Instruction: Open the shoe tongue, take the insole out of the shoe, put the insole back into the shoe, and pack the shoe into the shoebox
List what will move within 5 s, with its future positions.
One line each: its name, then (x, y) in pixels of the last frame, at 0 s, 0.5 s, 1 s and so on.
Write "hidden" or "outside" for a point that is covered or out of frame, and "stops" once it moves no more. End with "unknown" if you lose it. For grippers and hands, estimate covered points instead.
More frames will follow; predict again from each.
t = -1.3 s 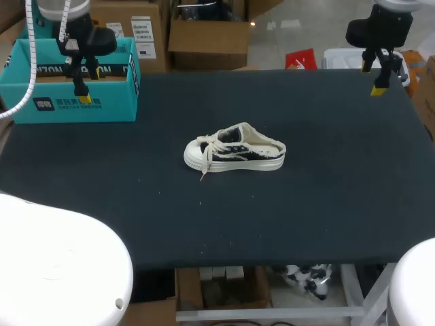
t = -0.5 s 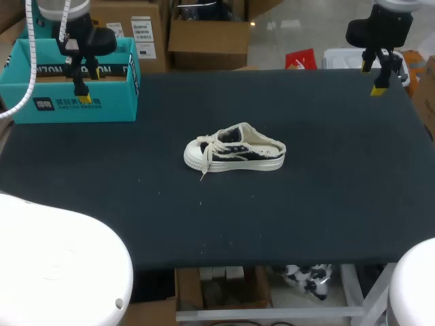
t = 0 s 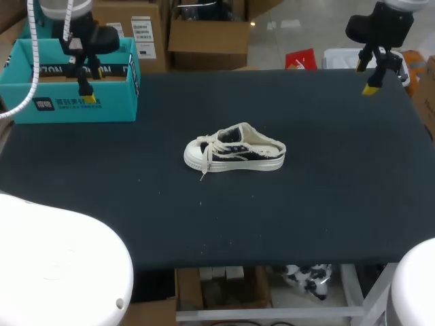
robot's left gripper: (96, 86) (110, 96) (118, 102) (124, 102) (138, 106) (157, 112) (168, 118) (174, 119) (175, 120) (174, 122) (182, 120)
robot's right gripper: (364, 78) (346, 102) (331, 119) (327, 121) (305, 136) (289, 147) (283, 149) (277, 152) (275, 155) (270, 156) (270, 156)

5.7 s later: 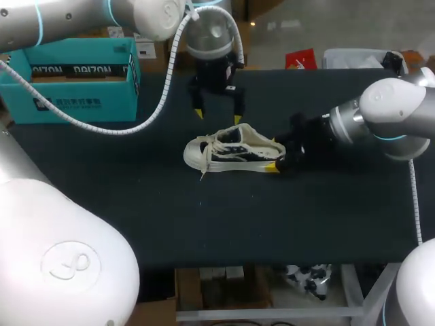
robot's left gripper: (219, 114) (236, 120) (239, 126) (237, 127) (217, 135) (210, 126) (202, 128) (208, 124) (220, 107) (230, 108) (233, 119)

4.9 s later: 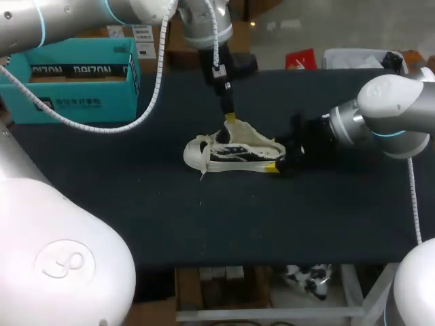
robot's left gripper: (231, 115) (238, 126) (238, 142) (244, 138) (252, 142) (243, 152) (237, 157) stops

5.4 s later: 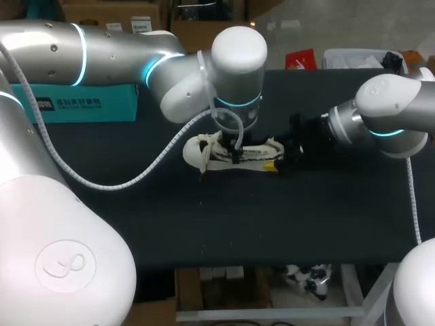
blue and white insole: (237, 153) (237, 152) (238, 150) (239, 148) (243, 144) (253, 131) (258, 116) (252, 108) (224, 117) (196, 125) (168, 134)
robot's left gripper: (234, 152) (233, 146) (237, 143) (246, 136) (250, 134) (250, 124) (260, 101) (253, 91) (223, 89) (183, 105) (154, 120)
robot's right gripper: (269, 156) (269, 155) (270, 154) (273, 155) (271, 156) (271, 156) (271, 156) (288, 141) (284, 121) (264, 118) (248, 128)

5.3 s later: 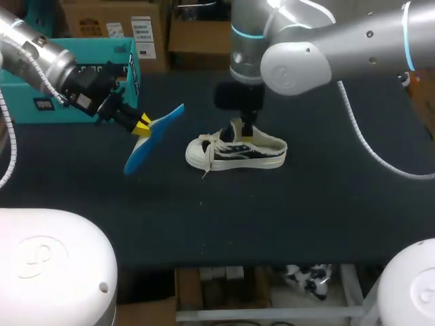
black and white canvas shoe: (236, 148) (237, 149) (241, 147) (245, 144) (246, 146) (244, 151) (243, 156) stops
blue and white insole: (152, 139) (151, 139) (166, 114) (180, 90) (188, 77) (190, 73) (192, 68) (201, 74) (210, 81) (212, 92) (215, 104)
robot's left gripper: (148, 126) (146, 127) (157, 103) (178, 76) (179, 62) (183, 62) (189, 59) (209, 64) (215, 71) (209, 81) (213, 92)
robot's right gripper: (247, 131) (247, 130) (253, 123) (264, 124) (259, 129) (257, 141) (266, 138) (269, 136) (283, 142) (275, 136) (285, 139)

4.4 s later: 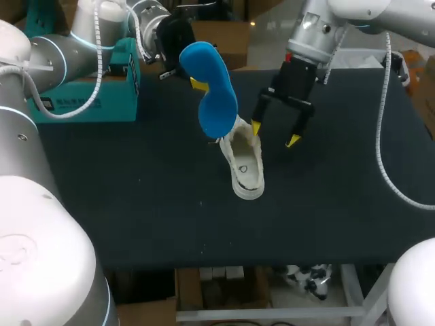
blue and white insole: (211, 90) (215, 101) (217, 118) (217, 127) (218, 136) (230, 141) (239, 147) (243, 151) (246, 151) (250, 150) (251, 151)
robot's left gripper: (210, 79) (212, 89) (214, 105) (217, 115) (217, 123) (230, 128) (240, 134) (243, 139) (242, 141) (219, 135) (195, 120)
robot's right gripper: (275, 138) (284, 138) (283, 140) (283, 147) (280, 140) (271, 142) (264, 143) (258, 149) (257, 150) (262, 153) (262, 156)

